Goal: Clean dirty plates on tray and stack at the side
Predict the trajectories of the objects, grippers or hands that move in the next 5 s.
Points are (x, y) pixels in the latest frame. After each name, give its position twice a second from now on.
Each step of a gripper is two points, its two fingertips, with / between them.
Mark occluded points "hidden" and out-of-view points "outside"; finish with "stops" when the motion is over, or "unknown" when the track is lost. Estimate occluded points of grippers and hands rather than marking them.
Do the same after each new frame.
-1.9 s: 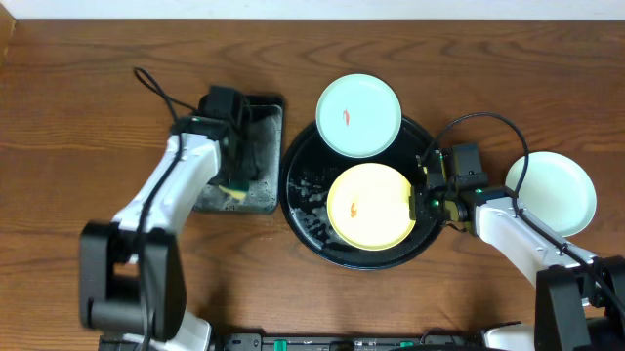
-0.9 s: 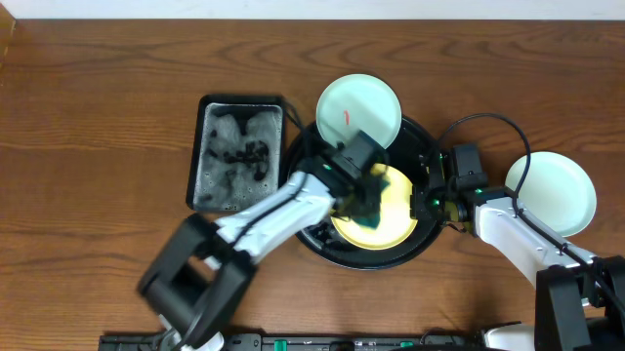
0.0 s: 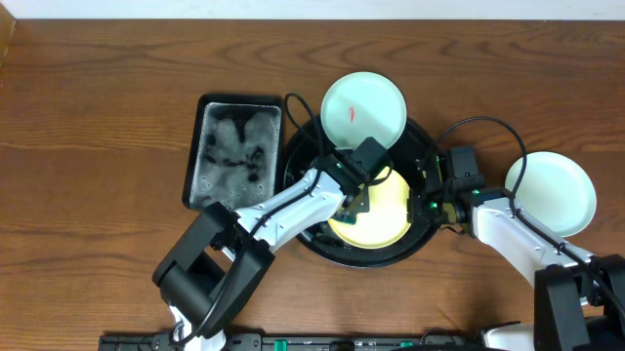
green and yellow sponge: (355, 199) (387, 203) (368, 194) (343, 178) (304, 163) (260, 167) (239, 173) (244, 175) stops
yellow plate: (370, 206) (372, 206) (371, 208) (370, 209) (371, 208) (373, 207) (378, 200) (376, 194) (365, 189) (365, 182) (371, 182)
robot's left gripper: (342, 201)/(345, 200) (383, 207)/(386, 207) (347, 202)/(351, 202) (325, 189)/(329, 190) (289, 162)/(293, 163) (226, 152)/(230, 151) (226, 168)/(239, 165) (226, 168)/(250, 161) (216, 162)/(251, 153) stops
robot's right gripper: (411, 206)/(411, 206) (412, 206)/(412, 206) (412, 207)/(412, 207) (409, 208)/(409, 208) (412, 208)/(412, 208) (412, 207)/(412, 207) (423, 188)/(423, 188) (422, 180)/(422, 180) (403, 179)/(403, 179) stops

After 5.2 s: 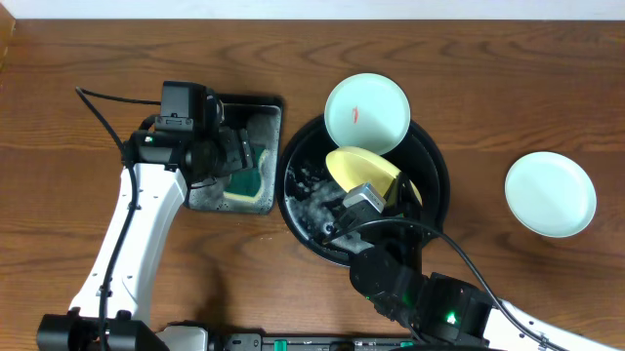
yellow plate: (373, 181) (373, 181) (375, 181) (376, 180) (373, 179) (362, 176) (359, 181) (364, 189) (373, 183) (383, 181) (434, 171)
robot's right gripper: (402, 176)/(402, 176) (402, 176)/(402, 176) (403, 176)/(403, 176) (404, 176)/(404, 176) (403, 176)/(403, 176) (397, 172)/(397, 172) (389, 175)/(389, 175) (400, 183)/(400, 183) (410, 178)/(410, 178) (411, 181)/(411, 181) (435, 182)/(435, 182)

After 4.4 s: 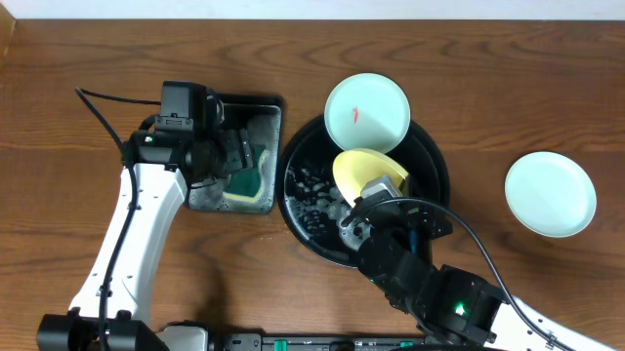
yellow plate: (373, 183) (424, 173) (475, 162) (503, 168) (517, 186) (540, 194) (563, 201) (551, 193) stops
robot's right gripper: (410, 179)/(410, 179) (428, 181)/(428, 181) (500, 176)/(500, 176) (576, 208)/(576, 208) (573, 221)/(573, 221) (581, 224)/(581, 224) (598, 235)/(603, 242) (555, 167)/(572, 181) (422, 151)/(443, 148) (403, 147)/(417, 145) (402, 151)/(415, 150)

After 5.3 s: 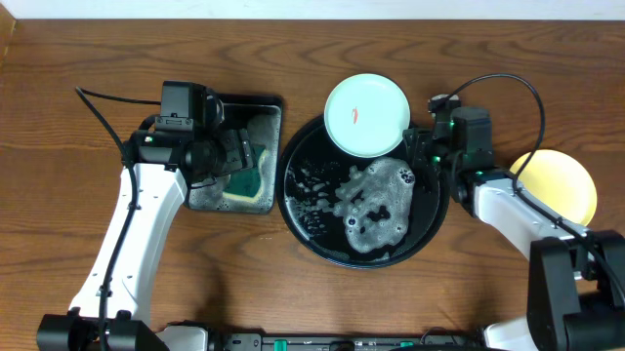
green and yellow sponge: (245, 175) (245, 175) (245, 175) (245, 175) (245, 175) (245, 175) (243, 174) (244, 173) (247, 174) (247, 169) (246, 161)
mint green plate: (367, 115) (366, 139) (371, 167) (371, 201) stops
robot's left gripper: (215, 162)/(252, 153) (215, 162)/(252, 153) (215, 162)/(252, 153) (215, 162)/(252, 153) (216, 166)/(252, 155) (223, 171)/(255, 168) (234, 171)/(249, 170) (227, 170)/(251, 169) (234, 170)/(251, 169) (244, 173)/(248, 173) (244, 151)/(248, 151)
robot's right gripper: (404, 133)/(418, 133) (401, 137)/(402, 137) (415, 169)/(415, 169) (408, 192)/(420, 196) (404, 193)/(418, 192) (404, 194)/(418, 193) (405, 197)/(418, 195) (406, 197)/(417, 196) stops

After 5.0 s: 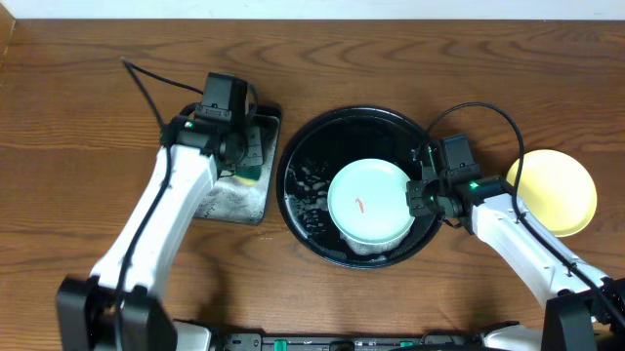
green and yellow sponge: (246, 161) (307, 169) (365, 195) (358, 195) (357, 196) (371, 200) (346, 193) (318, 162) (279, 169) (240, 177) (238, 179)
mint green plate: (371, 201) (370, 202) (371, 202) (371, 202) (370, 202) (370, 203) (369, 201) (365, 200) (366, 199) (366, 199) (378, 188)
robot's left gripper: (244, 151)/(248, 151) (305, 164)/(309, 163) (364, 193)/(368, 192) (354, 197)/(358, 197) (355, 190)/(358, 189) (373, 207)/(377, 206) (335, 195)/(339, 195) (308, 166)/(312, 167) (230, 132)/(236, 130) (224, 167)/(241, 165) (207, 152)/(245, 148)
robot's right gripper: (410, 196)/(421, 195) (413, 200)/(413, 200) (413, 200)/(413, 200) (413, 200)/(413, 200) (412, 201)/(412, 201) (412, 201)/(412, 201) (411, 201)/(411, 201) (408, 204)/(408, 204) (410, 202)/(410, 202) (410, 200)/(410, 200) (422, 175)/(422, 175)

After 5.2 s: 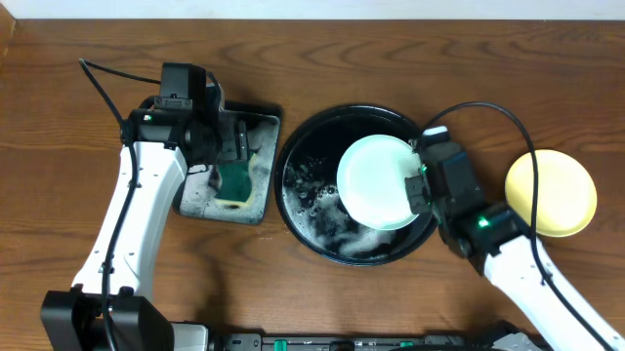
mint green plate: (383, 182) (375, 183) (377, 177) (383, 167) (387, 165) (382, 170) (369, 178) (370, 177) (371, 177) (384, 176) (407, 181)
robot's right gripper: (425, 170)/(425, 170) (416, 172)/(416, 172) (413, 175)/(413, 175) (415, 168)/(415, 168) (418, 166)/(418, 166) (403, 168)/(403, 168) (395, 171)/(395, 171) (397, 171)/(397, 171) (398, 171)/(398, 171) (420, 169)/(420, 169) (465, 169)/(465, 169)

